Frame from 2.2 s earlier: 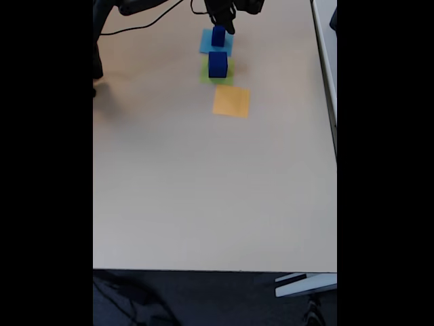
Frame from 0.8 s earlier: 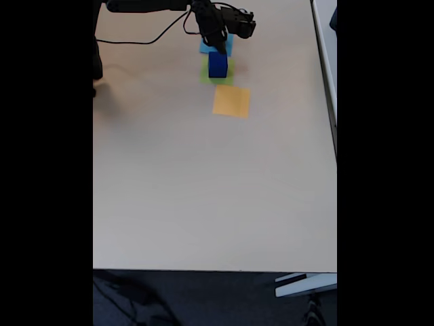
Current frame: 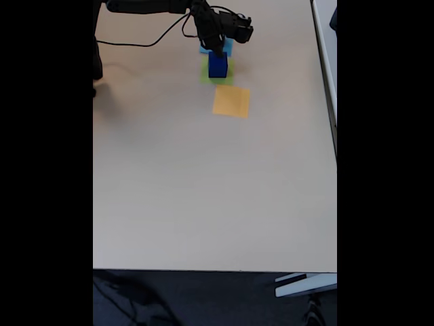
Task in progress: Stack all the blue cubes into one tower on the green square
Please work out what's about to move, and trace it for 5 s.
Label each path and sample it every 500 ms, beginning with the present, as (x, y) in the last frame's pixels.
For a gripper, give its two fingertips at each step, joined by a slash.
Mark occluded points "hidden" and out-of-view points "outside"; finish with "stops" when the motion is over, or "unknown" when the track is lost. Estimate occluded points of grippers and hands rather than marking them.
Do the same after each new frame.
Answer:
gripper: (223, 53)/(223, 55) (224, 53)/(224, 56) (228, 50)/(229, 54) (236, 6)/(238, 14) (225, 4)/(227, 24) (224, 12)/(226, 31) (225, 20)/(227, 37) (224, 22)/(226, 39) (223, 25)/(225, 38) (223, 27)/(223, 32) (220, 27)/(221, 31)

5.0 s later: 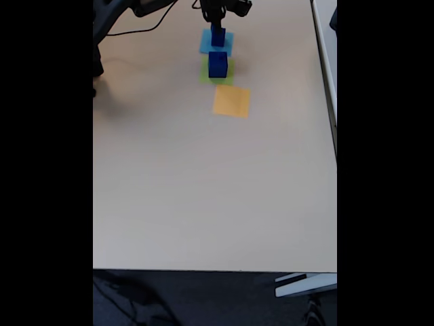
small blue cube: (216, 29) (221, 16) (235, 53) (233, 75) (230, 90) (228, 94) stops
gripper: (220, 27)/(221, 31) (225, 13)/(226, 18) (239, 50)/(239, 55) (238, 80)/(238, 85) (236, 85)/(236, 90) (232, 91)/(232, 96) (233, 91)/(233, 96) (233, 91)/(233, 98) (237, 88)/(238, 100) (240, 70)/(241, 83) (227, 37)/(228, 50)

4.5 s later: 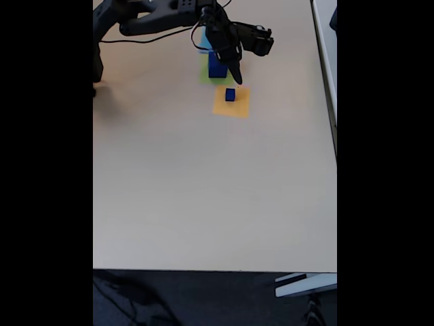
tiny blue cube: hidden (220, 58) (220, 58) (220, 58) (220, 58) (220, 58) (220, 58) (220, 58) (221, 59) (227, 68) (232, 76)
gripper: (240, 70)/(241, 83) (227, 37)/(228, 50) (224, 40)/(225, 52) (227, 45)/(229, 57) (226, 44)/(228, 56) (224, 48)/(226, 59) (223, 51)/(225, 60) (221, 55)/(223, 62) (221, 55)/(222, 56) (233, 59)/(233, 60) (234, 75)/(234, 76)

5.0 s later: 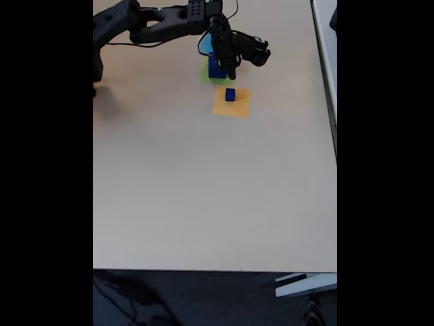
tiny blue cube: (232, 76) (231, 81) (231, 85) (231, 89) stops
gripper: (234, 75)/(234, 76) (233, 81)/(233, 82) (233, 86)/(233, 87) (232, 89)/(232, 90) (233, 88)/(233, 90) (234, 88)/(234, 90) (233, 88)/(233, 90) (233, 88)/(233, 91) (233, 88)/(234, 95) (232, 72)/(234, 82) (215, 24)/(216, 47)

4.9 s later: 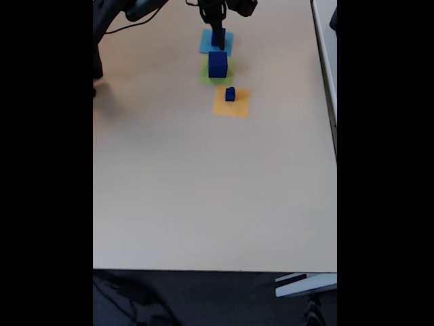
medium blue cube: (218, 37) (218, 37) (218, 37) (218, 37) (218, 37) (218, 37) (222, 26) (223, 28) (224, 34) (226, 40) (222, 45)
gripper: (221, 29)/(223, 51) (210, 13)/(207, 36) (220, 18)/(218, 41) (221, 21)/(219, 44) (221, 31)/(219, 53) (222, 36)/(221, 44) (224, 25)/(224, 33) (228, 32)/(229, 41) (226, 38)/(227, 47) (227, 39)/(229, 48) (220, 48)/(221, 56)

